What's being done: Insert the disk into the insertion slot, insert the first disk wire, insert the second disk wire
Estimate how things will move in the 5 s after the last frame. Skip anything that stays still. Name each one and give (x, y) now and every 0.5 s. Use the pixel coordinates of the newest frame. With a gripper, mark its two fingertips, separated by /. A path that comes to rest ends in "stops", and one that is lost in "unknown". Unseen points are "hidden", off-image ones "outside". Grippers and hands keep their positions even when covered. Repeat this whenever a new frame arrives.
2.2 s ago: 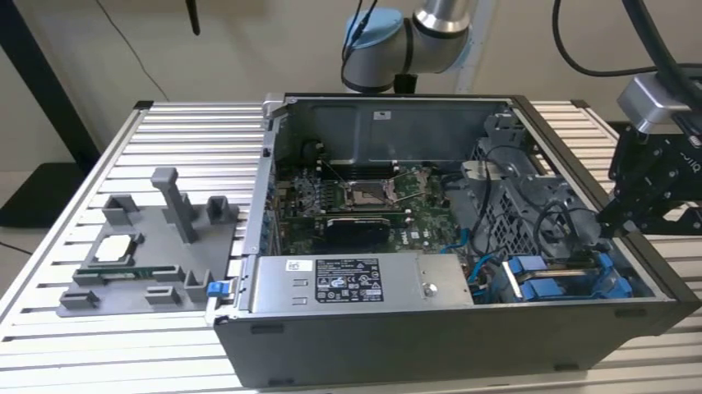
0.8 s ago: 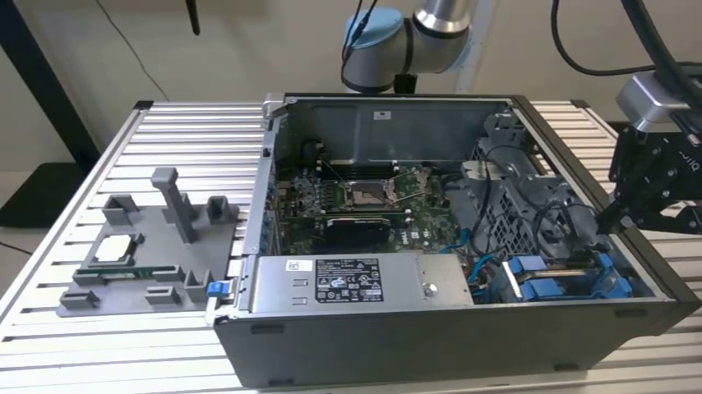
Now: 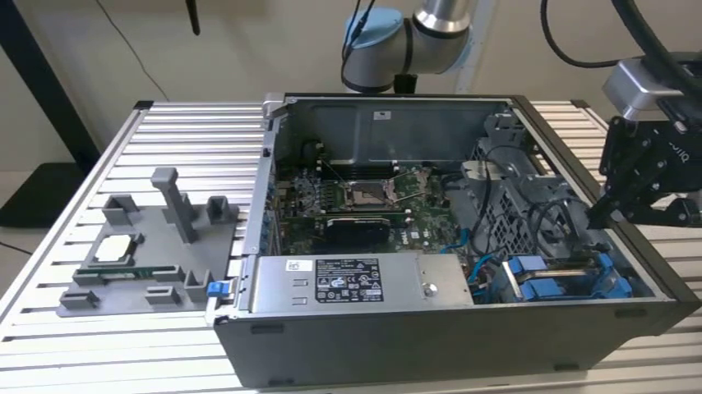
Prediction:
gripper: (597, 221)/(597, 221) (586, 218)/(586, 218) (571, 219)/(571, 219) (562, 223)/(562, 223) (563, 233)/(563, 233) (560, 238)/(560, 238) (561, 242)/(561, 242) (566, 243)/(566, 243) stops

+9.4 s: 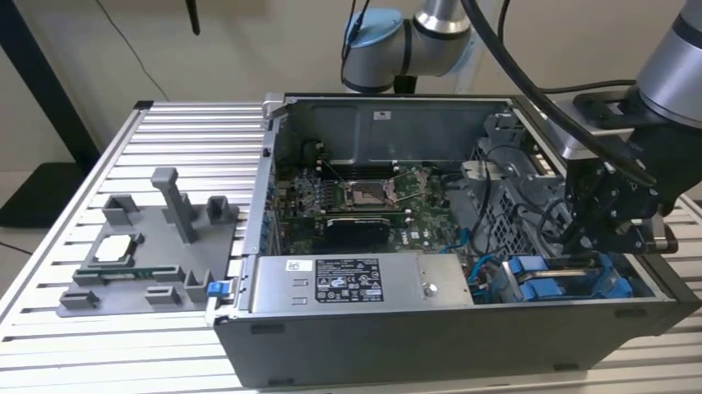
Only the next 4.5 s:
gripper: (571, 246)/(571, 246) (571, 247)/(571, 247) (569, 250)/(569, 250) (567, 251)/(567, 251) (565, 254)/(565, 254) (554, 216)/(591, 282) (563, 202)/(603, 269) (573, 187)/(615, 255) (581, 174)/(627, 242) (583, 171)/(630, 239)

